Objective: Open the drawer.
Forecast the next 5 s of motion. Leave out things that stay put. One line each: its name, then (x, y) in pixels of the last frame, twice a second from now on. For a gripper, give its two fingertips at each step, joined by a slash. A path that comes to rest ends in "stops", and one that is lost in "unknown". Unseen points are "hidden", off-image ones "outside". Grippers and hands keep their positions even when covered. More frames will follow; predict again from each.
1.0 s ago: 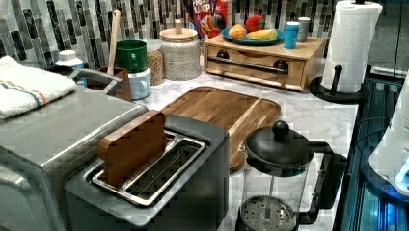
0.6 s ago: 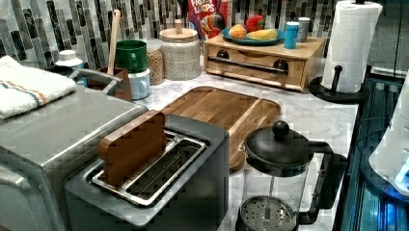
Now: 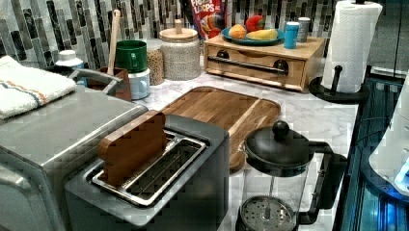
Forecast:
black robot gripper: (194, 20)/(225, 11) (201, 29)/(228, 19) (217, 34)/(239, 23) (226, 44)/(245, 33) (233, 54)/(249, 43) (234, 66)/(248, 55) (236, 77)/(249, 64) (237, 80)/(250, 66) (235, 81)/(249, 67) (232, 81)/(249, 67) (226, 85)/(243, 71)

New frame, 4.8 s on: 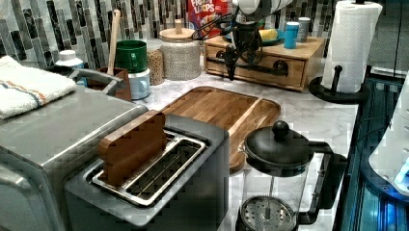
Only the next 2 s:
wooden drawer with black handle: (259, 63) (252, 69) (244, 75) (242, 77) (241, 78)
black robot gripper: (231, 80)/(249, 67) (217, 91)/(235, 78) (206, 101)/(224, 88) (207, 107)/(226, 93) (208, 110)/(228, 96)

